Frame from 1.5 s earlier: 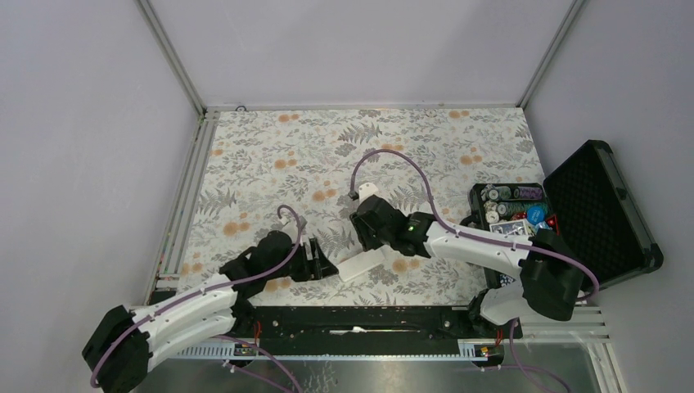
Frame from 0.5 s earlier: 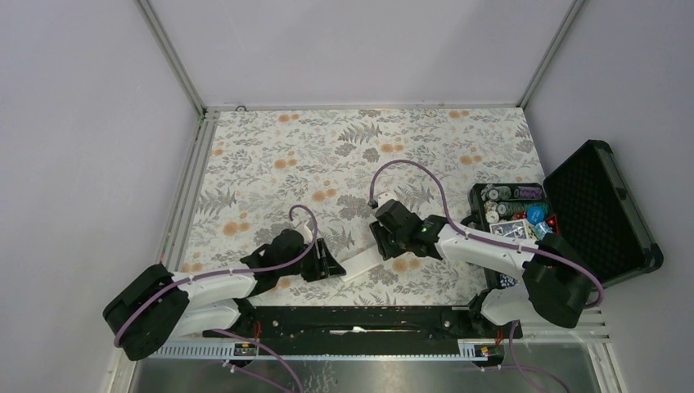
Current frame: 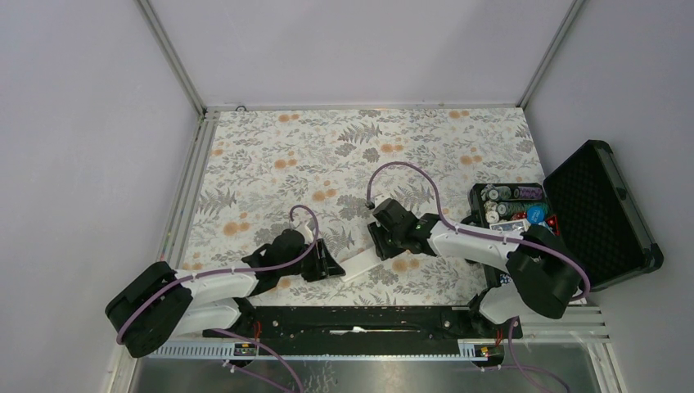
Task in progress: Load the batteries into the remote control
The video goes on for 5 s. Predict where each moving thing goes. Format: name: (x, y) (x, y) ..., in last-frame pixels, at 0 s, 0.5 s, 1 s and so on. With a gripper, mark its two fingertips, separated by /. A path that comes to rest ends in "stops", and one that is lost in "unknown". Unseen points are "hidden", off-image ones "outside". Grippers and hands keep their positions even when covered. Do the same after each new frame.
robot's left gripper: (337, 274)/(344, 271) (339, 273)/(344, 272) (340, 274)/(343, 273) (340, 275)/(344, 274) (333, 269)/(341, 268) (323, 261)/(336, 259) (317, 261)/(331, 260) stops
robot's right gripper: (378, 253)/(386, 249) (375, 255)/(382, 251) (375, 255)/(380, 252) (374, 255)/(380, 251) (375, 262)/(394, 249) (367, 265)/(388, 245) (352, 265)/(370, 244) (351, 272)/(368, 252) (354, 278)/(371, 260) (350, 284)/(370, 264) (354, 283)/(373, 266)

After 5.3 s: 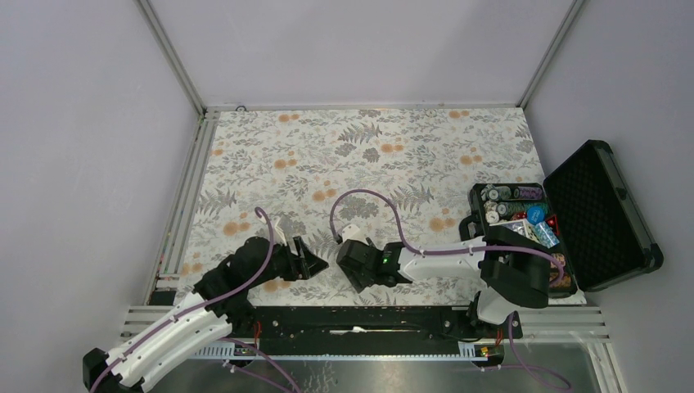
white remote control: hidden hidden (357, 266) (348, 261) (340, 268) (340, 270) (343, 268) (346, 265) (351, 262) (356, 259) (361, 258)
robot's left gripper: (312, 264)/(327, 263) (311, 263)/(330, 263) (321, 261)/(337, 262) (335, 257)/(341, 261) (339, 256)/(340, 260) (341, 258)/(340, 260) (340, 258)/(343, 259) (340, 253)/(350, 251) (348, 249)/(361, 248) (355, 247)/(369, 246) (356, 247)/(371, 246)
robot's right gripper: (356, 281)/(371, 269) (362, 287)/(377, 275) (361, 282)/(375, 273) (349, 277)/(360, 269) (341, 283)/(346, 276) (342, 283)/(346, 278) (346, 282)/(357, 273) (364, 267)/(387, 255) (378, 264)/(405, 253) stops

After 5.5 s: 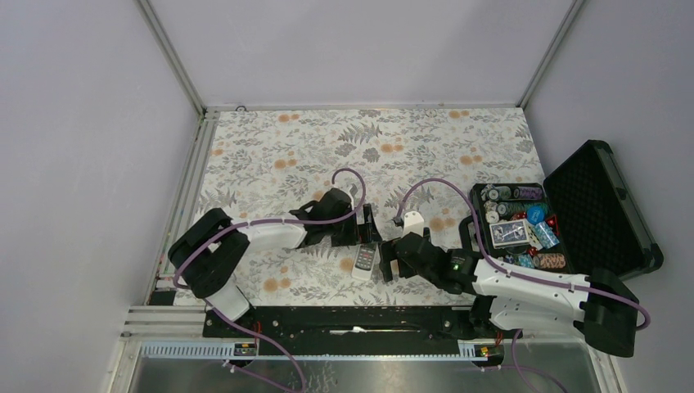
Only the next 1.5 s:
robot's left gripper: (356, 242)/(381, 239) (346, 236)/(372, 234) (322, 226)/(350, 228) (282, 214)/(312, 218)
robot's right gripper: (381, 265)/(409, 255) (380, 262)/(408, 253) (375, 247)/(404, 237) (397, 223)/(427, 219)

